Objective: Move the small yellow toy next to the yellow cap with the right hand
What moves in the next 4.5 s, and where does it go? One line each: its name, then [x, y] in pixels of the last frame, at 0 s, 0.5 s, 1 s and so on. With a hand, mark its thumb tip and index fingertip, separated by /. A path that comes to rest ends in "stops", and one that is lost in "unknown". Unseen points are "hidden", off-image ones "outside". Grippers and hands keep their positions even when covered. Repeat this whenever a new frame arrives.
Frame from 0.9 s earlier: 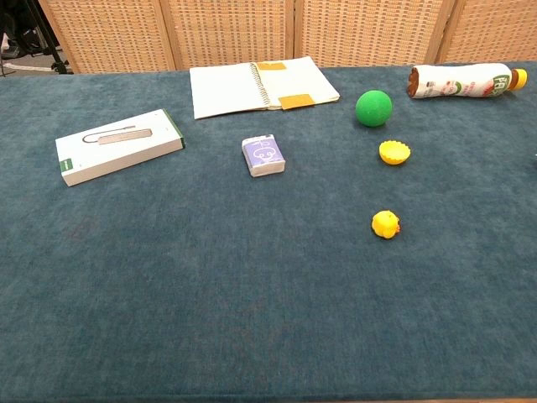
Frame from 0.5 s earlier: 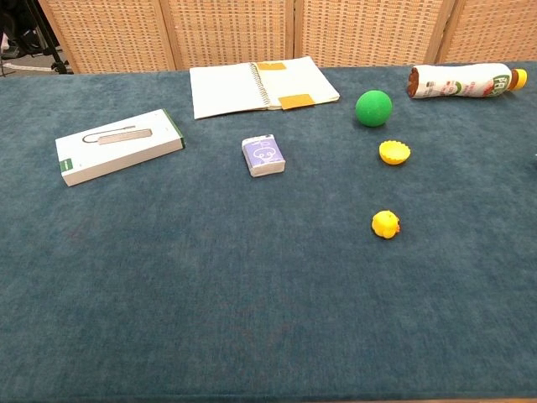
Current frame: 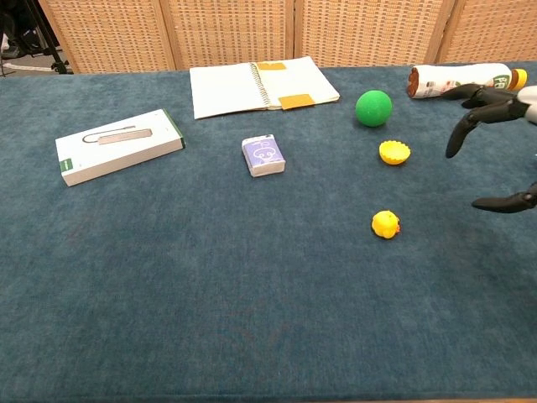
small yellow toy duck: [386, 224] [386, 224] [386, 224] [387, 216] [390, 177] [409, 104] [396, 126] [397, 137] [396, 146] [394, 149]
right robot hand: [472, 204]/[448, 156] [409, 227]/[395, 196] [393, 231]/[382, 204] [386, 225]/[381, 204] [388, 186]/[385, 164] [404, 109]/[406, 92] [391, 130]/[394, 115] [392, 142]/[394, 127] [395, 144]/[393, 129] [398, 137]/[391, 123]

